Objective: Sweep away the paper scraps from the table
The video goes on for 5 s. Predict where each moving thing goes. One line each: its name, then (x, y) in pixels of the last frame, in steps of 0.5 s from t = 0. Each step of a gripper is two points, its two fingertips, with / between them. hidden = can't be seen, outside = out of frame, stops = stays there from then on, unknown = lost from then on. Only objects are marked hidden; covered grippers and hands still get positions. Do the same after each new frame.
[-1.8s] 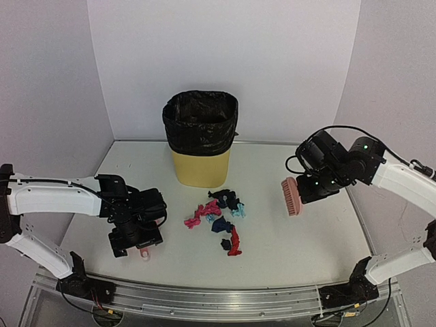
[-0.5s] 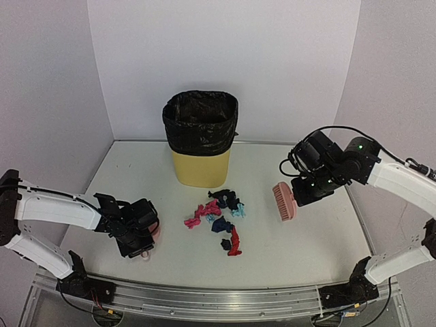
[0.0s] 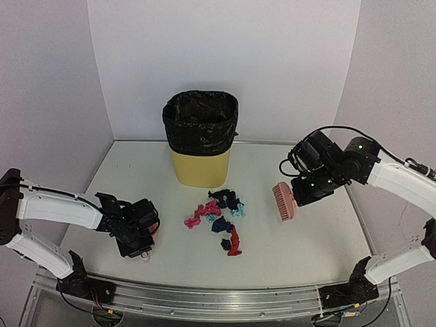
pink dustpan: (144, 231) (159, 220) (170, 232) (176, 240) (182, 246) (192, 244) stops
pink hand brush: (288, 200) (287, 200) (281, 194) (274, 190) (263, 184) (241, 190) (224, 198) (219, 205) (218, 211) (216, 211) (215, 205)
magenta paper scrap: (202, 213) (202, 213) (202, 213) (202, 213) (202, 213) (203, 213) (204, 215) (203, 219) (199, 226) (196, 230) (193, 232)
small light blue paper scrap: (211, 218) (211, 218) (211, 218) (211, 218) (211, 218) (211, 218) (207, 221) (202, 226) hidden hidden hidden
long black paper scrap: (219, 195) (219, 195) (219, 195) (219, 195) (219, 195) (219, 196) (215, 201) (209, 210) (206, 218) (202, 222) (199, 223)
crumpled black paper scrap: (232, 202) (232, 202) (232, 202) (232, 202) (232, 202) (232, 202) (229, 208) (224, 216) (219, 225) (217, 230) (215, 231)
navy paper scrap: (222, 225) (222, 225) (222, 225) (222, 225) (222, 225) (222, 225) (222, 226) (223, 228) (223, 235) (222, 238) (221, 238)
small navy paper scrap: (222, 202) (222, 202) (222, 202) (222, 202) (222, 202) (222, 203) (221, 210) (218, 221) (214, 232) (210, 237) (208, 240)
robot's left gripper: (141, 251)/(148, 248) (153, 242)/(161, 240) (155, 248)/(163, 248) (159, 257)/(166, 259) (160, 258)/(167, 262) (169, 254)/(176, 258) (171, 249)/(177, 253) (171, 249)/(177, 253) (174, 249)/(180, 253) stops
robot's right gripper: (296, 196)/(297, 196) (296, 195)/(297, 195) (288, 191)/(289, 191) (281, 181)/(282, 181) (269, 180)/(269, 180) (252, 183)/(252, 182) (231, 195)/(231, 195) (226, 202)/(226, 202) (223, 207)/(223, 206) (220, 207)/(220, 207) (220, 202)/(220, 201)

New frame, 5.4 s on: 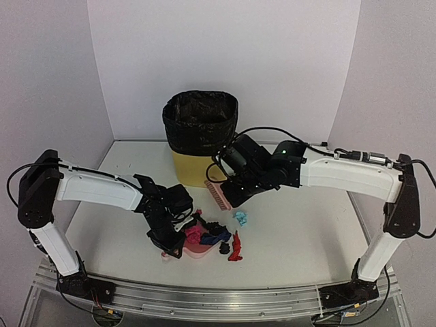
pink dustpan: (194, 242) (197, 232) (200, 212) (206, 199) (214, 182) (227, 164) (246, 134) (222, 93) (198, 72) (197, 73) (198, 79)
pink hand brush: (223, 194) (234, 189) (253, 176) (262, 174) (274, 172) (285, 173) (292, 176) (293, 179) stops
magenta paper scrap: (193, 230) (194, 222) (191, 207) (194, 198) (200, 181) (213, 161) (234, 133) (214, 91) (189, 70) (196, 71) (211, 106)
long black paper scrap: (199, 221) (193, 213) (190, 204) hidden (193, 206) stops
navy paper scrap: (221, 236) (225, 225) (234, 206) (225, 221) stops
small navy paper scrap: (208, 239) (211, 230) (208, 221) (208, 214) (216, 197) (230, 178) (251, 147) (231, 102) (203, 85) (200, 90) hidden
robot's left gripper: (173, 253)/(179, 256) (176, 246)/(182, 250) (180, 232)/(185, 236) (182, 226)/(188, 230) (190, 211)/(196, 215) (205, 190)/(211, 194) (225, 161)/(232, 164) (211, 119)/(218, 120) (179, 96)/(186, 99) (171, 86)/(175, 92) (172, 85)/(173, 92)
robot's right gripper: (229, 192)/(230, 191) (242, 188)/(243, 188) (261, 178)/(261, 177) (268, 177)/(269, 177) (274, 178)/(275, 177) (291, 176)/(291, 176) (297, 179)/(298, 179) (299, 182)/(300, 181) stops

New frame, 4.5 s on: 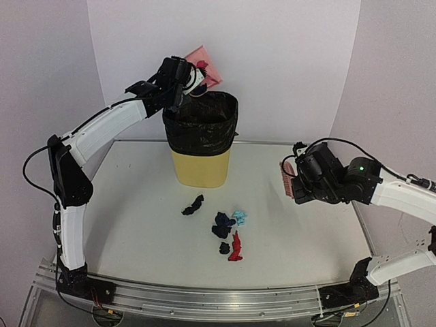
pink dustpan: (198, 74) (198, 78) (195, 68) (177, 73) (149, 112) (132, 155) (137, 181) (158, 194) (179, 213) (199, 250) (193, 267)
pink hand brush: (292, 181) (293, 181) (286, 183) (254, 192) (217, 206) (195, 205) (200, 208) (227, 210) (243, 194) (272, 183) (263, 197)
magenta paper scrap: (197, 71) (211, 106) hidden hidden hidden hidden hidden hidden hidden hidden hidden
red paper scrap: (236, 247) (236, 247) (236, 247) (236, 247) (236, 247) (236, 247) (236, 247) (236, 248) (237, 252) (238, 253) (243, 263)
small dark paper ball: (224, 248) (224, 248) (224, 248) (224, 248) (224, 248) (224, 248) (224, 248) (224, 248) (224, 249) (226, 252) (240, 285)
long black paper scrap: (193, 206) (193, 206) (193, 206) (193, 206) (193, 206) (194, 206) hidden hidden (232, 215) stops
navy paper scrap: (224, 220) (224, 220) (224, 220) (224, 220) (224, 220) (224, 220) (224, 220) (232, 226) (238, 228) stops
robot's left gripper: (171, 87)/(175, 93) (171, 84)/(173, 91) (177, 68)/(181, 75) (170, 77)/(179, 80) (142, 143)/(150, 142) (124, 194)/(132, 192) (130, 212)/(138, 210) (153, 219)/(161, 218) (168, 232)/(175, 233) (175, 262)/(181, 267) (165, 273)/(171, 279)
robot's right gripper: (299, 183)/(299, 183) (299, 183)/(300, 183) (299, 183)/(300, 183) (277, 194)/(278, 194) (228, 204)/(228, 204) (202, 194)/(202, 195) (211, 207)/(211, 207) (245, 215)/(246, 216) (256, 195)/(257, 195) (284, 184)/(285, 183) (272, 192)/(273, 192)

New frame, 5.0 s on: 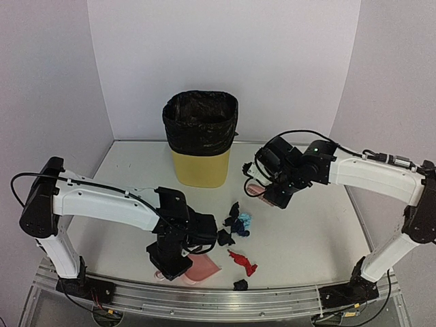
pink dustpan: (193, 267) (193, 267) (192, 266) (194, 266) (195, 266) (199, 265) (202, 259) (204, 256) (207, 254) stops
pink hand brush: (264, 194) (251, 238) (248, 274) (248, 258) (245, 237) (252, 215) (275, 189) (253, 202) (236, 215) (229, 224) (241, 211)
red paper scrap: (243, 263) (243, 263) (243, 263) hidden hidden (247, 240) stops
light blue paper scrap: (245, 220) (245, 220) (245, 220) (245, 220) (245, 220) hidden (244, 220) (240, 223) (231, 230) (221, 241) (221, 244)
small dark paper ball: (240, 285) (240, 285) hidden hidden hidden (250, 247) stops
long black paper scrap: (232, 215) (232, 215) (232, 215) (232, 215) (232, 214) (232, 214) (231, 215) (226, 220) (216, 230) (207, 241) (206, 243)
crumpled black paper scrap: (225, 238) (225, 238) (225, 238) (224, 237) (223, 234) (223, 233) (223, 234) (221, 236) (216, 246) (208, 259) (207, 261)
navy paper scrap: (239, 228) hidden (239, 228) (239, 228) hidden (238, 228) (238, 228) (237, 232) (229, 240) (222, 253) (222, 256)
robot's left gripper: (165, 273)/(171, 279) (164, 273)/(170, 279) (164, 272)/(170, 278) (166, 272)/(172, 278) (166, 271)/(172, 278) (171, 270)/(176, 276) (173, 265)/(178, 271) (175, 260)/(181, 265) (178, 260)/(183, 266) (181, 262)/(186, 267) (181, 263)/(186, 269)
robot's right gripper: (273, 192)/(273, 191) (276, 223)/(277, 222) (265, 253)/(265, 253) (259, 242)/(259, 242) (260, 220)/(260, 219) (271, 199)/(271, 198) (282, 179)/(283, 178) (257, 190)/(257, 190) (241, 205)/(241, 205) (232, 214)/(233, 213) (242, 200)/(243, 199)

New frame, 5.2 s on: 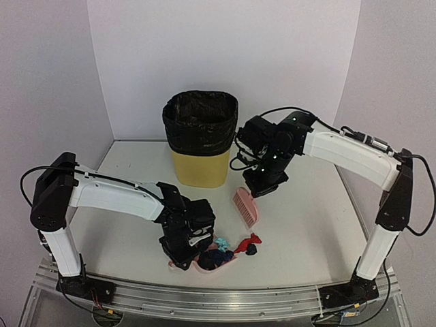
pink dustpan: (208, 256) (208, 260) (208, 260) (209, 260) (213, 257) (218, 250) (222, 240) (236, 212) (248, 179) (246, 155) (224, 122)
pink hand brush: (247, 204) (283, 223) (256, 235) (233, 237) (234, 232) (246, 217) (263, 196) (294, 188) (313, 192) (318, 195) (319, 197)
red paper scrap: (247, 243) (247, 243) (238, 246) (219, 245) (217, 245) (221, 240) (225, 231) (235, 204) (244, 172) (242, 144) (219, 112)
light blue paper scrap: (221, 244) (223, 249) (222, 250) (210, 251) (209, 251) (212, 247) (217, 239) (228, 213) (238, 180) (237, 152) (215, 118)
small dark paper ball: (251, 249) (251, 249) (246, 251) (225, 253) (221, 253) (224, 248) (229, 238) (241, 209) (252, 174) (250, 147) (227, 114)
long black paper scrap: (206, 243) (207, 244) (207, 244) (205, 243) (208, 241) (211, 236) (215, 227) (226, 199) (235, 164) (240, 148) hidden
crumpled black paper scrap: (207, 261) (205, 265) (205, 265) (206, 266) (210, 265) (215, 260) (220, 251) (234, 224) (247, 190) (247, 162) (227, 127)
navy paper scrap: (222, 256) (221, 262) (221, 262) (218, 261) (219, 260) (225, 254) (233, 245) (247, 215) (260, 178) (258, 150) (234, 115)
robot's left gripper: (181, 263)/(186, 269) (179, 265)/(184, 271) (180, 265)/(184, 271) (180, 265)/(184, 271) (184, 264)/(189, 270) (190, 262)/(194, 268) (194, 253)/(199, 259) (208, 230)/(214, 235) (222, 202)/(229, 207) (225, 175)/(233, 178) (205, 146)/(213, 148)
robot's right gripper: (255, 194)/(255, 194) (288, 210)/(289, 210) (261, 220)/(261, 220) (237, 221)/(238, 221) (237, 223)/(238, 223) (251, 210)/(251, 210) (266, 190)/(267, 189) (302, 185)/(303, 185) (316, 187)/(317, 186) (321, 191)/(322, 190) (322, 194)/(323, 194)

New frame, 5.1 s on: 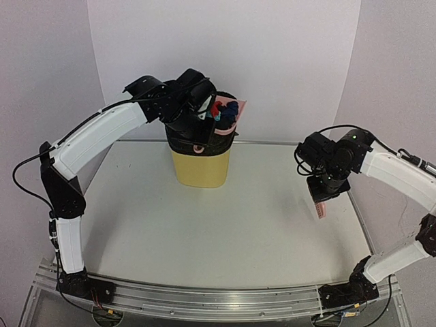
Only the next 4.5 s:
pink dustpan: (221, 117) (203, 94) (184, 68) (190, 75) (192, 81) (198, 68) (203, 58) (211, 79) (246, 176) (261, 225)
pink hand brush: (320, 198) (319, 199) (318, 201) (317, 203) (317, 204) (316, 205) (317, 204) (321, 195) (332, 187) (332, 189)
red paper scrap: (216, 108) (200, 88) (183, 66) (194, 80) (205, 107) hidden hidden hidden hidden hidden
small dark paper ball: (223, 110) (206, 89) (188, 67) (198, 80) hidden hidden hidden hidden hidden hidden
crumpled black paper scrap: (224, 123) (207, 101) (188, 78) (193, 89) hidden hidden hidden hidden hidden hidden
navy paper scrap: (231, 110) (214, 92) (196, 72) (202, 89) hidden hidden hidden hidden hidden hidden
robot's left gripper: (202, 141)/(210, 143) (178, 116)/(187, 117) (166, 93)/(174, 95) (170, 101)/(177, 104) (169, 99)/(173, 105) (174, 84)/(178, 90) (183, 72)/(189, 78) (184, 102)/(192, 106) (227, 217)/(234, 222) (244, 245)/(251, 248)
robot's right gripper: (322, 194)/(323, 194) (321, 194)/(322, 194) (321, 196)/(322, 196) (320, 198)/(321, 198) (320, 199)/(321, 198) (320, 200)/(320, 200) (321, 199)/(321, 199) (324, 193)/(325, 192) (341, 187)/(341, 187) (338, 190)/(339, 190)

